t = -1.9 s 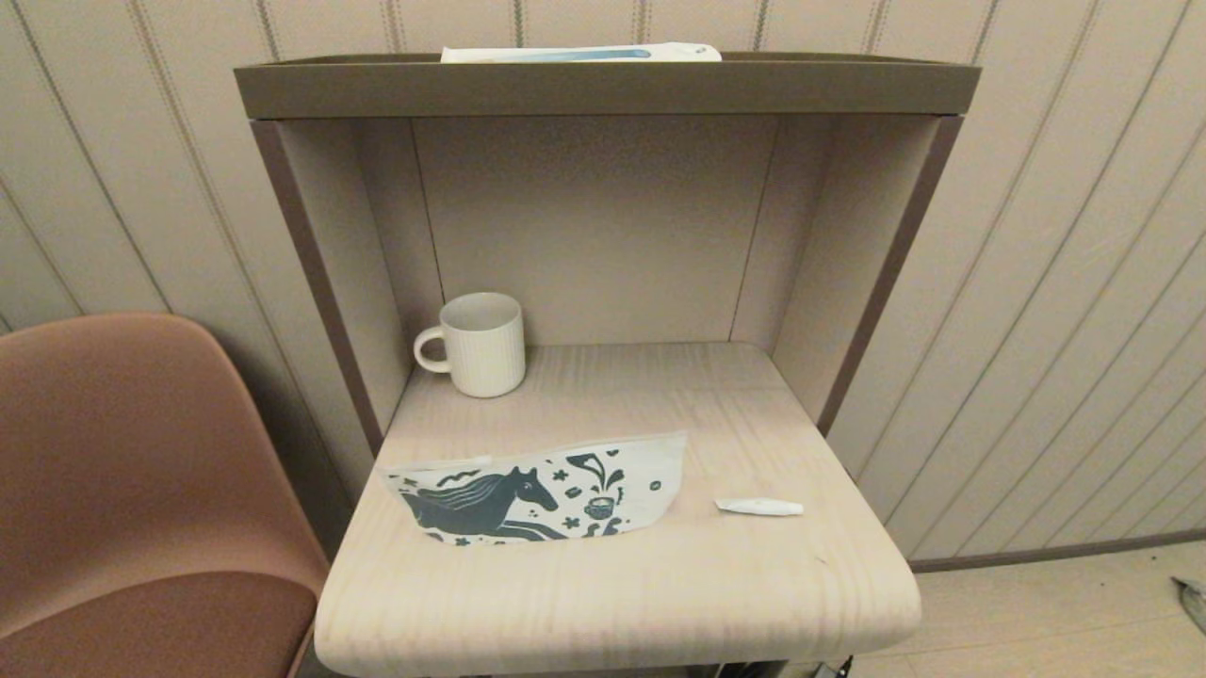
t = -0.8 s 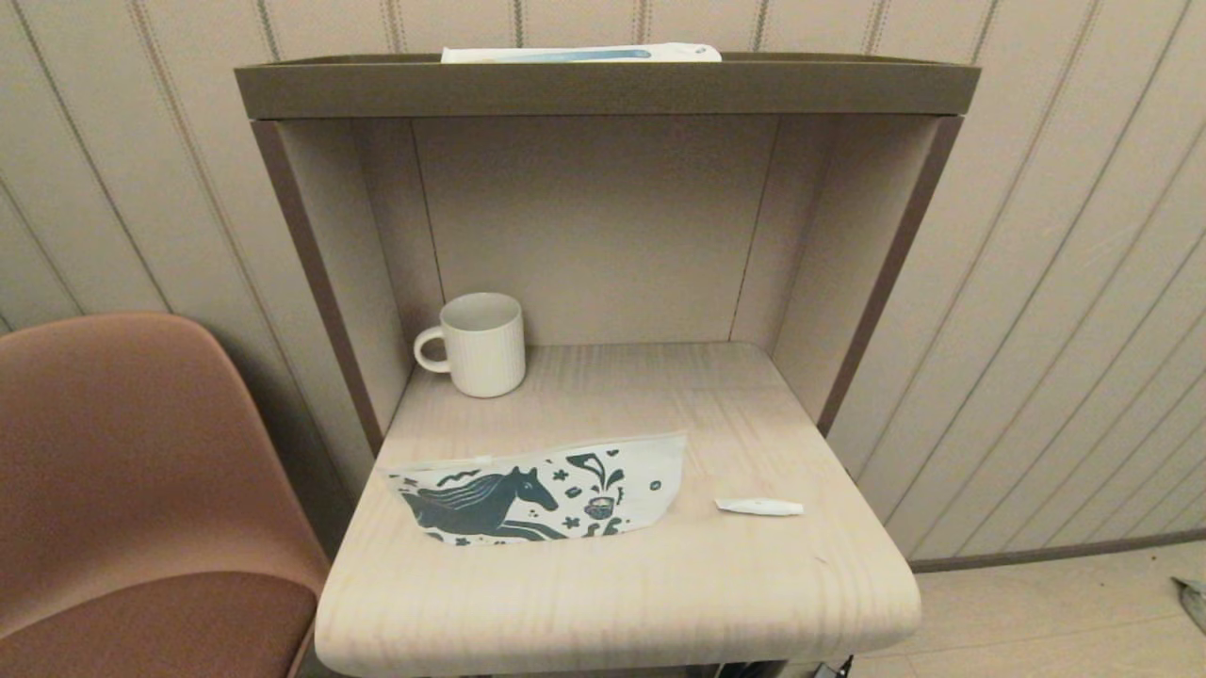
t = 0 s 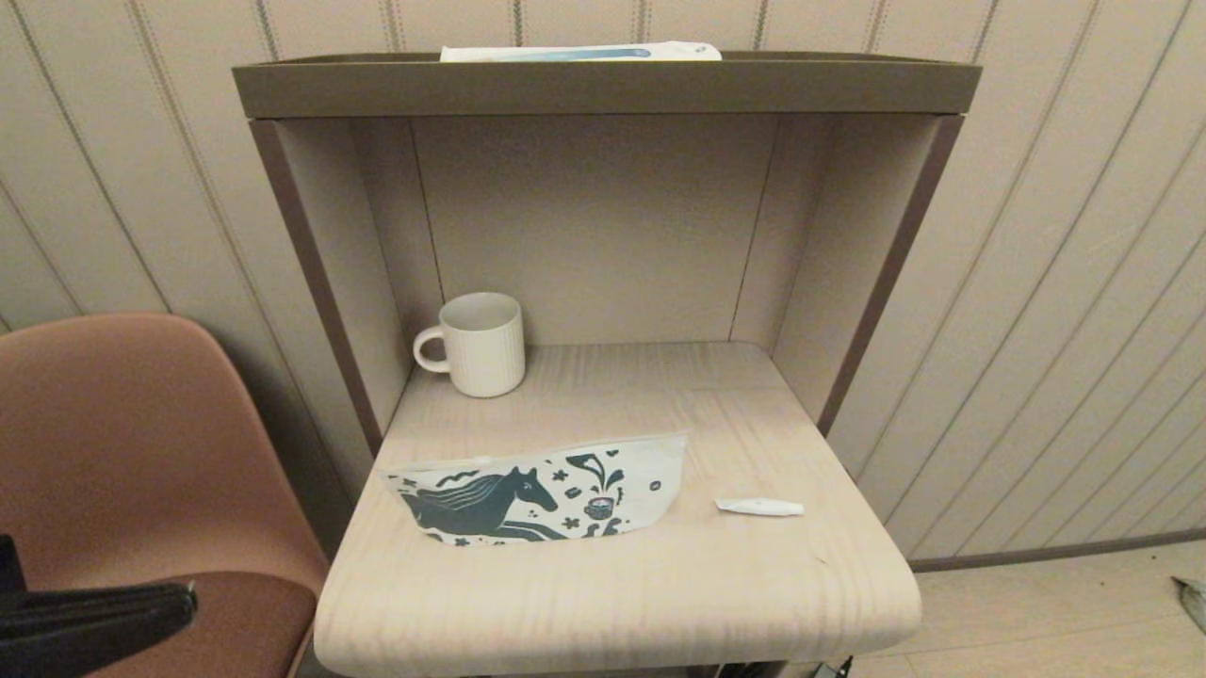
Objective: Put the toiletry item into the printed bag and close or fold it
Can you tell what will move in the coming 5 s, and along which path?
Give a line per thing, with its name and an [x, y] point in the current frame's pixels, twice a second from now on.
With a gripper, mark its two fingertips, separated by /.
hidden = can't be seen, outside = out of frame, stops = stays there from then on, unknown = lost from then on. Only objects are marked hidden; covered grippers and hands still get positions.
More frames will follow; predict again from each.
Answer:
robot's left gripper: [206, 600]/[204, 603] [260, 637]/outside [290, 534]/[289, 653] [338, 489]/[342, 619] [377, 470]/[386, 582] [404, 454]/[414, 559] [434, 463]/[442, 572] [448, 469]/[456, 575] [461, 475]/[469, 581] [467, 492]/[474, 553] [471, 520]/[471, 522]

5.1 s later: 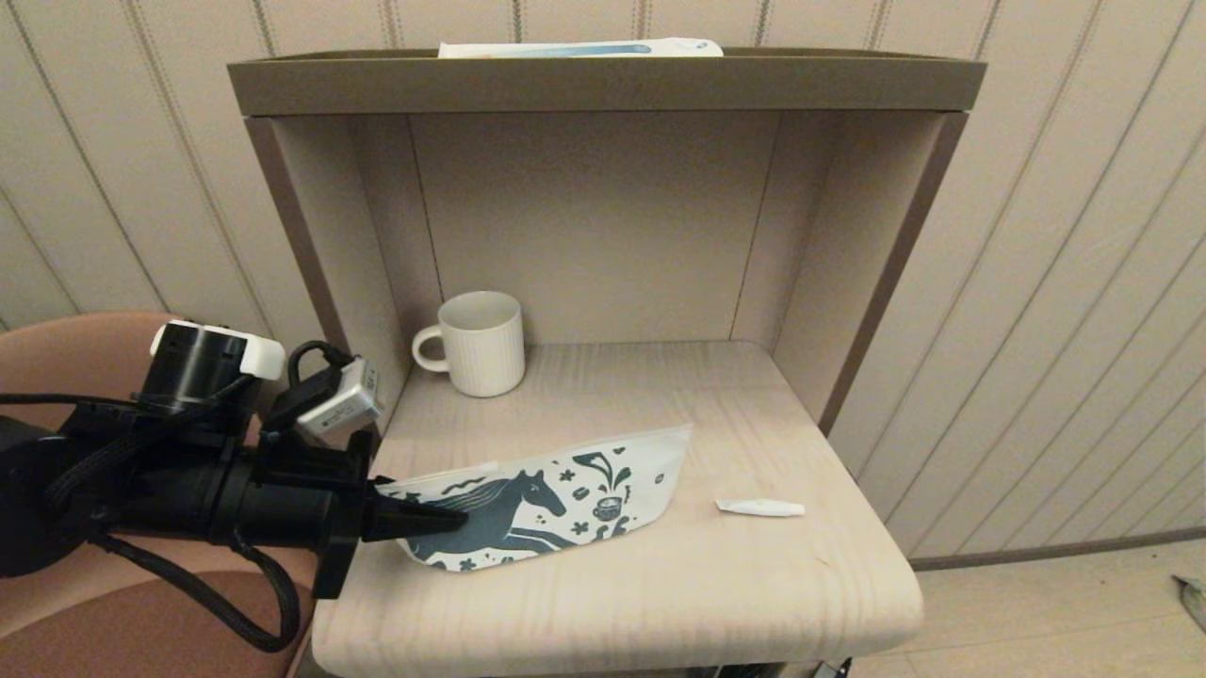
horse-print zip bag: [541, 501] [574, 479] [652, 520] [660, 537] [717, 582] [760, 632] [776, 650] [780, 653] [782, 642] stops
robot's left gripper: [471, 520]/[472, 522] [498, 496]/[498, 499] [557, 537]/[557, 541] [554, 565]/[555, 569] [581, 574]/[581, 578] [644, 634]/[644, 639] [657, 632]/[657, 637] [658, 636]/[658, 641] [662, 618]/[662, 623] stops
robot's right gripper: outside outside outside outside [1065, 502]/[1061, 496] [857, 527]/[854, 520] outside/[816, 564] outside/[736, 506] outside/[697, 501] outside/[696, 495] outside/[695, 506]

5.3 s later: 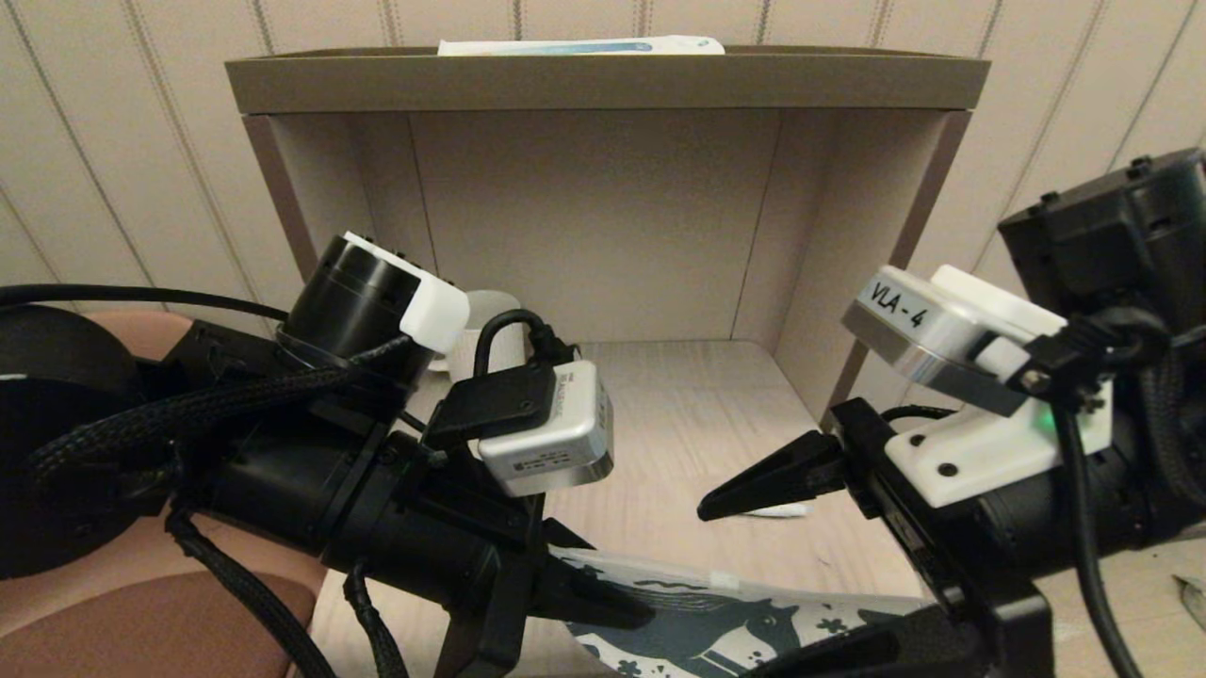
horse-print zip bag: [784, 637] [784, 638] [784, 643] [777, 634] [771, 628] [773, 630] [772, 629] [767, 625] [702, 581] [653, 512] [618, 464]
robot's left gripper: [663, 623]/[664, 628] [665, 622]/[666, 627] [663, 621]/[663, 626] [657, 616]/[657, 621] [647, 611]/[647, 615] [646, 613]/[647, 618] [648, 615]/[649, 620] [647, 616]/[648, 621] [593, 570]/[593, 574] [540, 508]/[541, 511] [532, 476]/[533, 479]
robot's right gripper: outside/[698, 522] [718, 616]/[715, 602] [728, 620]/[724, 606] [820, 613]/[815, 599] [935, 615]/[930, 603] [994, 620]/[990, 608] [1001, 614]/[994, 594] [1020, 631]/[976, 512] [980, 431]/[965, 397] [924, 377]/[940, 376] [850, 407]/[852, 407]

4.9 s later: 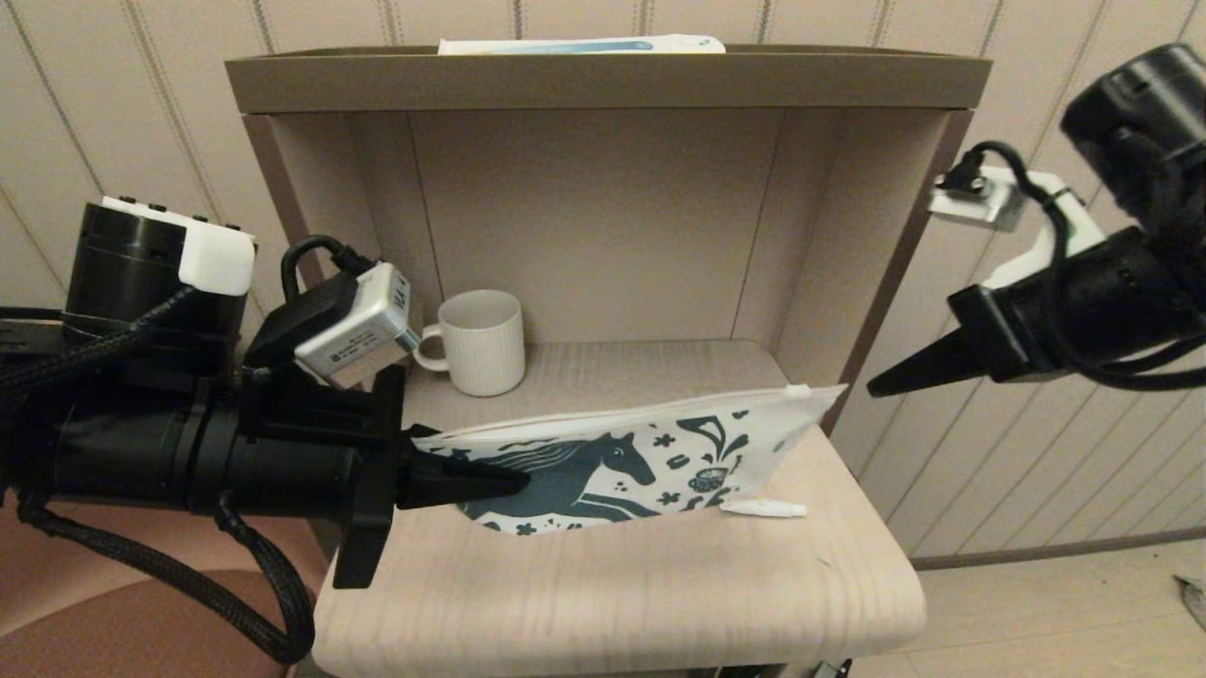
horse-print zip bag: [622, 461] [609, 471] [607, 476] [607, 478] [610, 475] [612, 475] [614, 476] [614, 477] [614, 475] [619, 488] [626, 511]
small white tube: [759, 507] [759, 507] [759, 507] [759, 507] [759, 507] [762, 504] [764, 502] [766, 500] [774, 497] [799, 467] [835, 419]
robot's left gripper: [533, 481]/[534, 484] [529, 488]/[529, 491] [531, 492]/[532, 495] [532, 494]/[533, 498] [532, 493]/[533, 496] [530, 492]/[531, 496] [530, 495]/[530, 498] [530, 495]/[531, 498] [531, 493]/[531, 496] [531, 492]/[532, 496] [533, 511]/[533, 514]
robot's right gripper: [871, 395]/[873, 395] [798, 435]/[822, 429] [771, 502]/[819, 472] [782, 528]/[832, 477] [752, 525]/[802, 464] [735, 507]/[786, 446] [740, 519]/[790, 457] [744, 538]/[793, 475] [768, 525]/[784, 504] [781, 507]/[783, 504] [813, 443]/[816, 440]

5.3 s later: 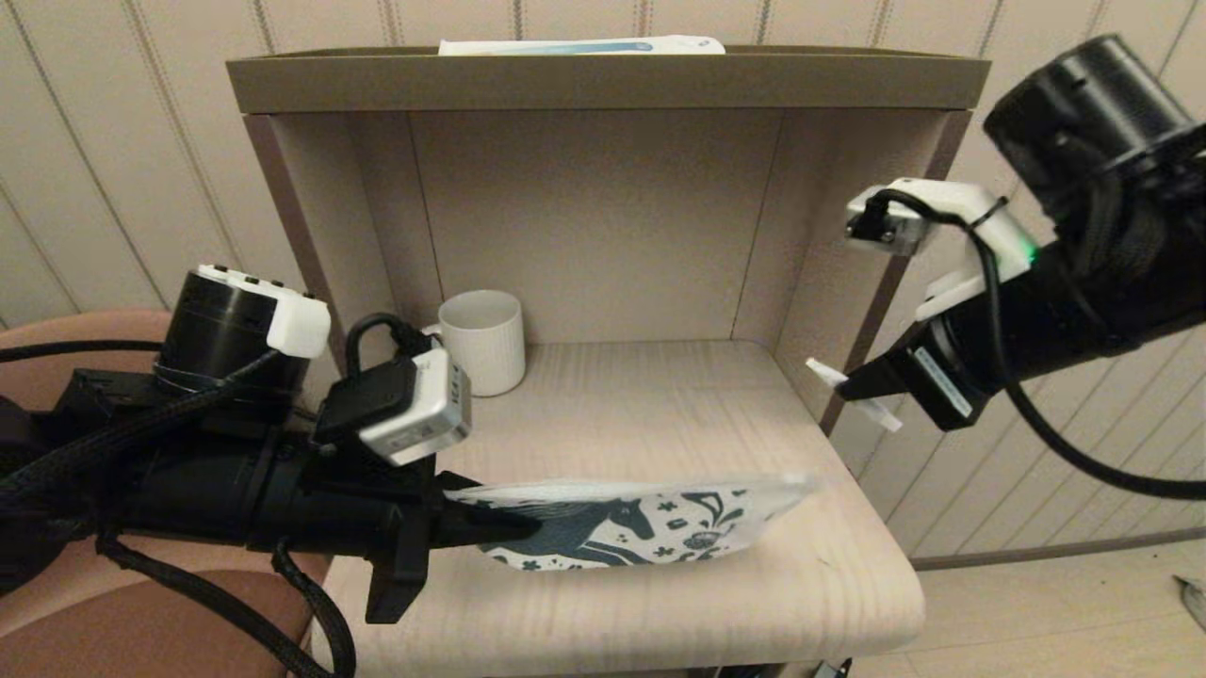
horse-print zip bag: [629, 524] [662, 557] [684, 561] [680, 543] [671, 541] [666, 546] [677, 563] stops
small white tube: [854, 394] [795, 411] [751, 445] [725, 494] [697, 516] [677, 501] [660, 478] [645, 474] [645, 481] [647, 499] [649, 504]
robot's left gripper: [547, 530]/[547, 533] [588, 579]/[588, 583] [601, 557]/[602, 561] [595, 543]/[595, 547] [594, 546]/[595, 550] [594, 551]/[595, 555] stops
robot's right gripper: [841, 399]/[844, 396] [798, 384]/[800, 380] [738, 454]/[739, 449] [706, 539]/[706, 532] [684, 537]/[684, 530] [662, 511]/[662, 504] [640, 491]/[641, 485] [633, 488]/[634, 483] [632, 482]/[633, 476] [629, 509]/[630, 504] [617, 487]/[618, 481]

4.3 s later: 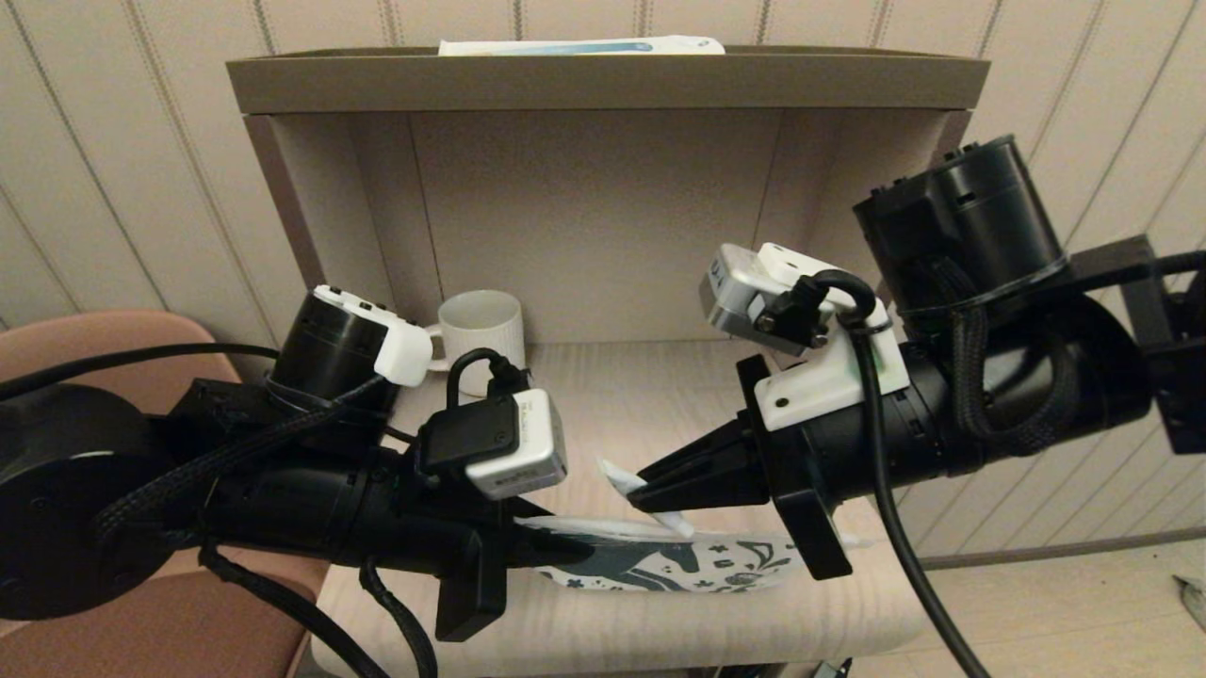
small white tube: [646, 497] [648, 502] [651, 507] [649, 511] [639, 510] [625, 493] [628, 472] [633, 451] [636, 438] [633, 458] [633, 482]
robot's right gripper: [631, 509]/[631, 503] [621, 502]/[621, 496] [627, 491]/[627, 486] [631, 531]/[632, 525] [625, 525]/[626, 519] [611, 505]/[611, 499] [625, 482]/[625, 477] [626, 456]/[627, 452] [623, 442]/[623, 438] [622, 457]/[623, 452] [620, 506]/[621, 500]

